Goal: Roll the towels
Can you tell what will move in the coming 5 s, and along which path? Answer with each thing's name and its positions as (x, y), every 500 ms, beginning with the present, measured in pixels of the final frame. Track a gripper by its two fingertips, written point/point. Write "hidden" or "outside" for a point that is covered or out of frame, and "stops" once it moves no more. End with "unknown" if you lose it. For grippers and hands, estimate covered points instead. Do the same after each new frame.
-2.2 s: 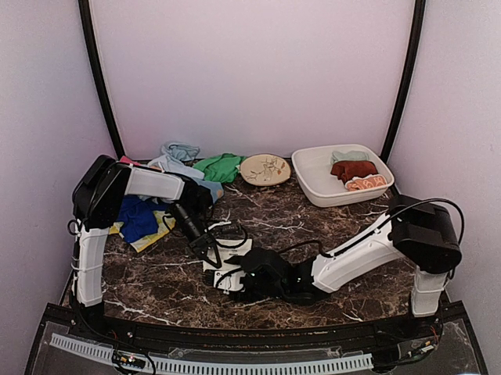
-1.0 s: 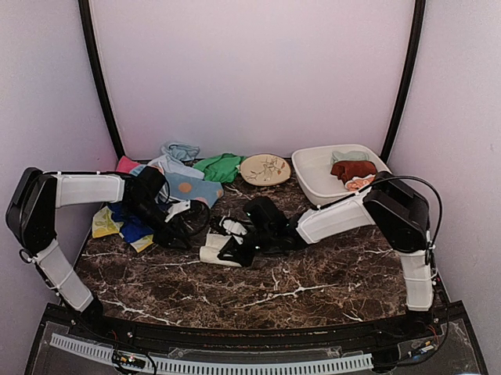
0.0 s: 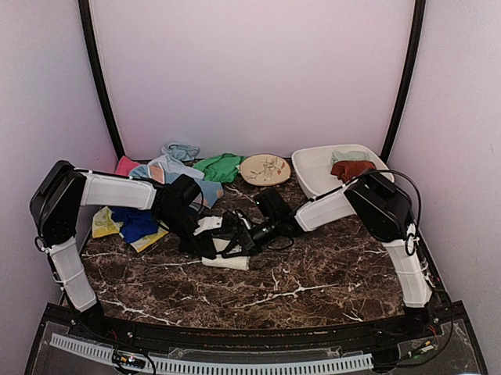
white towel: (226, 255) (234, 258) (237, 258) (237, 258) (238, 257) (236, 255) (232, 253) stops
robot's left gripper: (215, 254)/(214, 258) (222, 260)/(222, 261) (225, 260)/(224, 261) (224, 259)/(224, 260) (224, 258)/(224, 259) (222, 257)/(222, 258) (201, 242)/(202, 244) (196, 243)/(195, 248) (213, 245)/(212, 253) (217, 234)/(216, 242) (221, 239)/(221, 245)
robot's right gripper: (224, 258)/(225, 258) (237, 254)/(241, 254) (251, 259)/(271, 238) (267, 264)/(289, 238) (237, 281)/(243, 254) (234, 267)/(235, 256) (230, 261)/(232, 255) (228, 258)/(231, 254) stops

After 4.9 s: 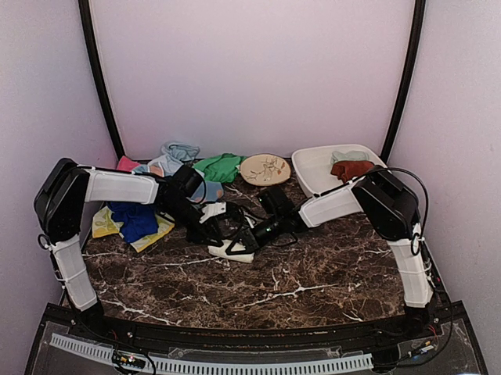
white towel: (232, 251) (235, 252) (237, 250) (237, 250) (237, 249) (237, 250) (228, 243) (225, 239) (236, 240) (276, 193) (314, 144)
robot's left gripper: (221, 238)/(221, 245) (223, 242)/(223, 245) (224, 243)/(224, 245) (225, 243)/(225, 245) (226, 243)/(226, 245) (226, 243)/(226, 246) (200, 225)/(201, 229) (173, 206)/(175, 211) (169, 207)/(171, 212) (169, 202)/(171, 206) (169, 202)/(171, 206)
robot's right gripper: (229, 256)/(231, 254) (236, 254)/(243, 250) (260, 255)/(279, 240) (273, 249)/(292, 228) (244, 270)/(246, 247) (238, 257)/(240, 240) (229, 250)/(231, 241) (227, 249)/(230, 242) (231, 246)/(234, 242) (266, 179)/(270, 182) (318, 139)/(324, 144)

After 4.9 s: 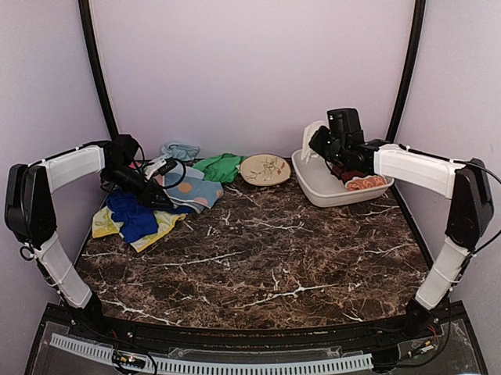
white towel: (313, 141) (315, 155) (321, 170) (317, 169) stops
robot's left gripper: (169, 202)/(171, 206) (169, 205)/(171, 209) (169, 206)/(172, 209) (170, 205)/(173, 208) (170, 207)/(173, 210) (170, 208)/(173, 211) (170, 208)/(173, 210) (166, 204)/(170, 207) (124, 170)/(143, 181) (127, 197)/(148, 205) (130, 201)/(152, 208)
robot's right gripper: (313, 139)/(320, 144) (318, 152)/(323, 158) (327, 168)/(331, 174) (315, 172)/(318, 178) (312, 167)/(314, 173) (311, 164)/(312, 170) (312, 154)/(320, 177) (308, 143)/(320, 166) (317, 126)/(336, 146) (349, 150)/(378, 160) (387, 202)/(417, 209)

